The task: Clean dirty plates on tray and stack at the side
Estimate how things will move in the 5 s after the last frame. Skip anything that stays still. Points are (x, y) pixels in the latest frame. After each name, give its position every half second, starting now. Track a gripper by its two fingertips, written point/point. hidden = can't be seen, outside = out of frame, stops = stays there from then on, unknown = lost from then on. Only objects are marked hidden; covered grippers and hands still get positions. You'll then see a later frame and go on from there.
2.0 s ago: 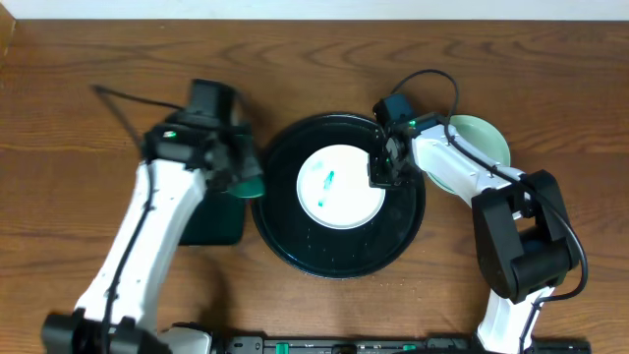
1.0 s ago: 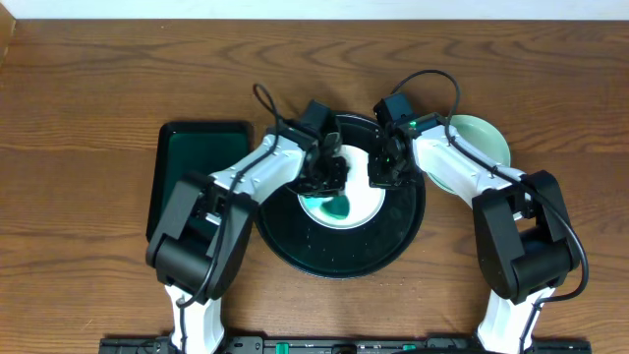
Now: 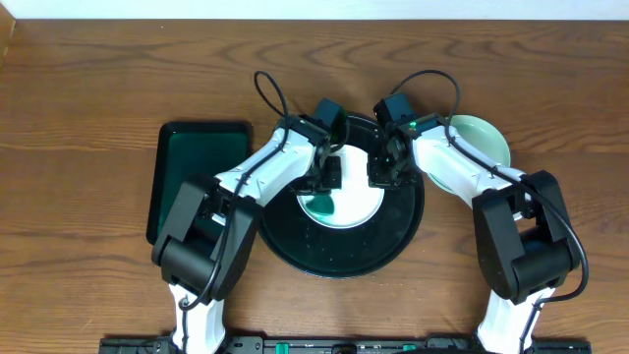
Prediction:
green sponge: (320, 198) (335, 197) (302, 186) (252, 165) (208, 162) (200, 163) (200, 163) (200, 163) (200, 163) (200, 165) (198, 171)
white plate: (340, 187) (340, 187) (339, 186) (339, 183) (344, 169) (360, 152) (349, 157) (393, 145) (463, 144) (468, 145) (456, 146)
robot's left gripper: (323, 190)/(325, 190) (335, 186)/(338, 186) (299, 178)/(301, 179) (239, 147)/(242, 147) (197, 151)/(200, 150) (193, 151)/(196, 150) (193, 151)/(196, 150) (193, 151)/(196, 150) (193, 151)/(196, 149) (193, 150)/(196, 149) (194, 159)/(197, 158)
robot's right gripper: (380, 183)/(380, 183) (380, 183)/(380, 183) (379, 183)/(379, 183) (379, 182)/(379, 182) (387, 152)/(387, 152) (387, 140)/(387, 140) (370, 150)/(370, 150) (419, 142)/(419, 142) (525, 154)/(525, 154) (506, 149)/(512, 152) (476, 135)/(505, 146)

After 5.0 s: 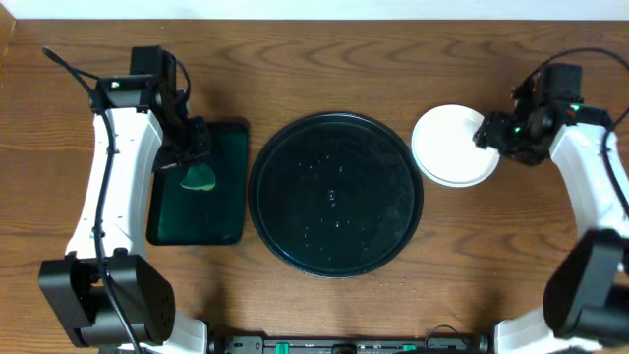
green sponge: (198, 171) (201, 187) (202, 190) (202, 185) stops
robot's left gripper: (194, 159)/(197, 158) (198, 177)/(204, 176) (169, 157)/(206, 155) (147, 140)/(189, 137) (147, 140)/(189, 137) (147, 140)/(189, 137) (147, 141)/(189, 138) (147, 141)/(189, 138) (147, 141)/(189, 138) (130, 155)/(175, 150) (160, 175)/(202, 173)
robot's right gripper: (476, 135)/(505, 146) (474, 128)/(505, 137) (463, 136)/(509, 144) (483, 135)/(543, 135) (519, 187)/(599, 178) (497, 176)/(570, 167) (452, 205)/(508, 191) (444, 210)/(498, 194) stops

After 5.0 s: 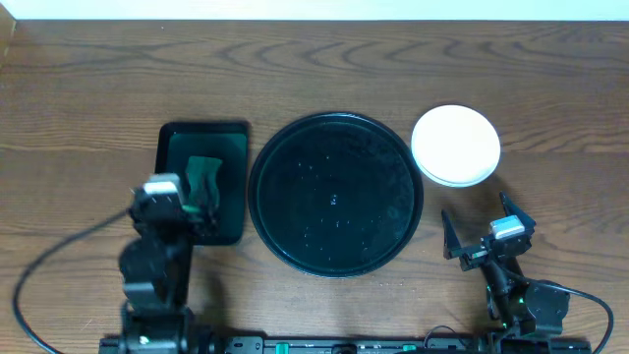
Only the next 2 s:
robot's left gripper: (160, 175)/(202, 173) (176, 197)/(215, 197) stops

